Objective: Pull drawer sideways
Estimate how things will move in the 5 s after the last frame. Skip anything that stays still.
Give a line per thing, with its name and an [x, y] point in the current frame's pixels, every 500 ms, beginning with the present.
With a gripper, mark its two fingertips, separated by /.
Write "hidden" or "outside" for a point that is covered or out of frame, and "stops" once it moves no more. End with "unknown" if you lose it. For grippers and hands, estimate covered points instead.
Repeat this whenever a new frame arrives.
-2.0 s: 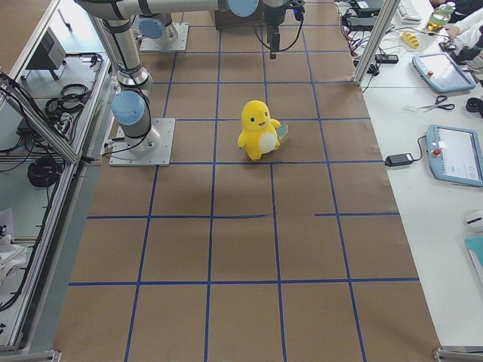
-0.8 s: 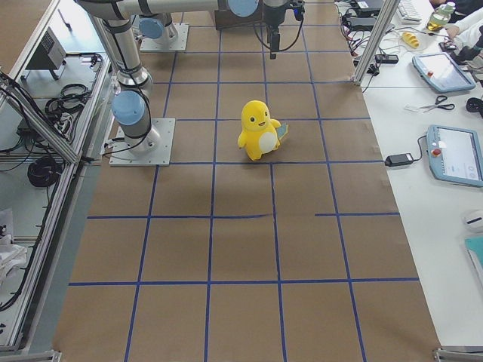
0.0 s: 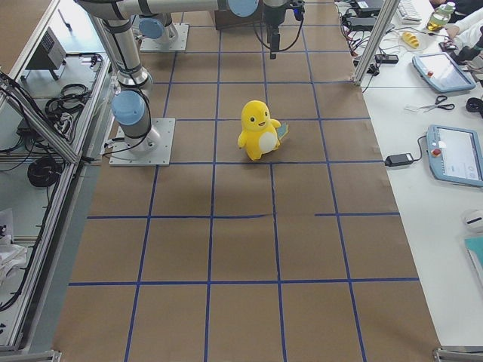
robot's left gripper: outside outside outside/[255, 11] outside/[249, 13] outside/[247, 9] outside/[247, 9] outside/[247, 8] outside/[247, 6] outside/[247, 6] outside/[246, 4] outside/[245, 2]

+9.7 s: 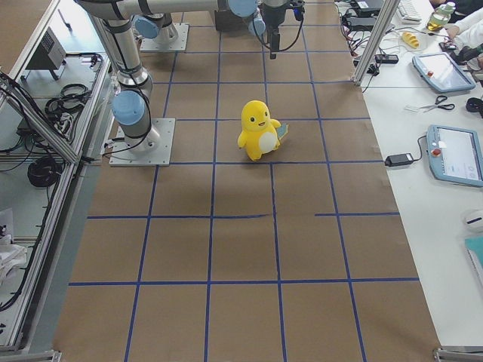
robot's left gripper: [248, 0]/[247, 4] [248, 1]/[248, 5] [249, 2]/[248, 6] [250, 3]/[249, 7] [250, 5]/[249, 9] [250, 6]/[249, 9] [250, 6]/[250, 10] [251, 5]/[250, 11] [252, 0]/[248, 17] outside/[247, 11] outside

